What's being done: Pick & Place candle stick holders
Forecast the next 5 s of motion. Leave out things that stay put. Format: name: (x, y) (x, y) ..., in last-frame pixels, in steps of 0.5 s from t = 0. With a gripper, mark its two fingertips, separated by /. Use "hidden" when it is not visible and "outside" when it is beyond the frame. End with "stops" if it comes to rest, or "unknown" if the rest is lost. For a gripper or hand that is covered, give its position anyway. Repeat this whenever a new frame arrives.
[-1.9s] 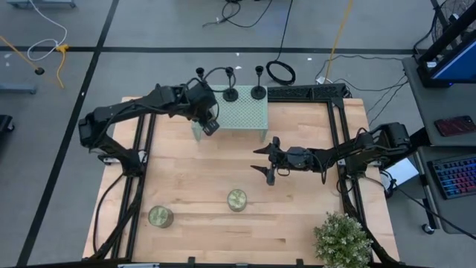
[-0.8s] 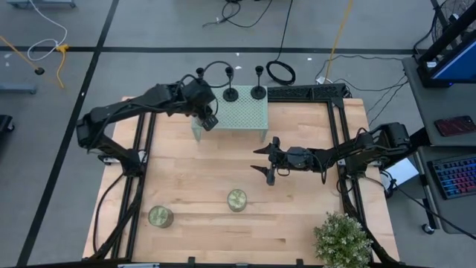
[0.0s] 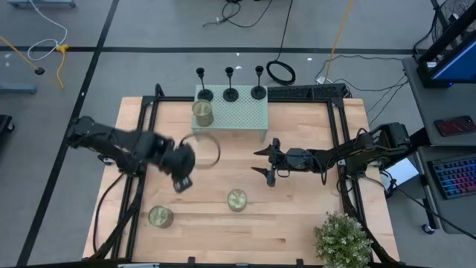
green glass candle jar: (161, 217) (161, 217) (162, 217) (162, 217) hidden (205, 194) (230, 162) (229, 140) (229, 119) (228, 109) (229, 109)
robot's left gripper: (184, 169)/(186, 173) (165, 211)/(169, 214) (167, 212)/(172, 215) (168, 212)/(172, 215) (176, 214)/(177, 214) (201, 198)/(201, 198) (220, 169)/(220, 169) (227, 131)/(227, 131) (225, 116)/(225, 116) (225, 114)/(225, 115) (228, 113)/(228, 115)

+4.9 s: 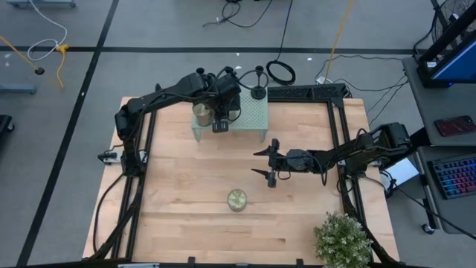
green glass candle jar: (237, 200) (237, 200) (237, 200) (237, 200) (238, 198) (243, 188) (253, 154) (257, 130) (256, 122) (255, 116) (255, 116)
robot's left gripper: (227, 114)/(227, 115) (228, 109)/(228, 115) (202, 123)/(203, 130) (201, 150)/(201, 157) (210, 164)/(211, 170) (210, 164)/(210, 170) (215, 161)/(216, 167) (216, 156)/(217, 163) (216, 157)/(217, 163) (217, 158)/(218, 165) (217, 162)/(218, 168)
robot's right gripper: (251, 168)/(253, 154) (251, 168)/(253, 154) (249, 190)/(246, 175) (248, 217)/(239, 204) (244, 206)/(240, 201) (245, 200)/(245, 200) (250, 169)/(250, 168) (255, 127)/(255, 127) (253, 121)/(253, 121) (250, 120)/(249, 115) (247, 120)/(247, 113)

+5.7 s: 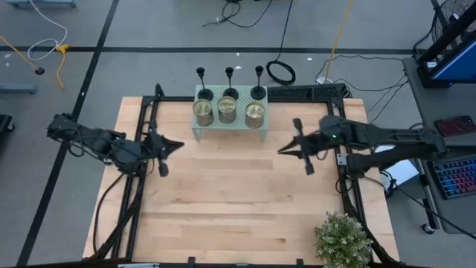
robot's right gripper: (278, 152)/(277, 151) (296, 150)/(296, 149) stops

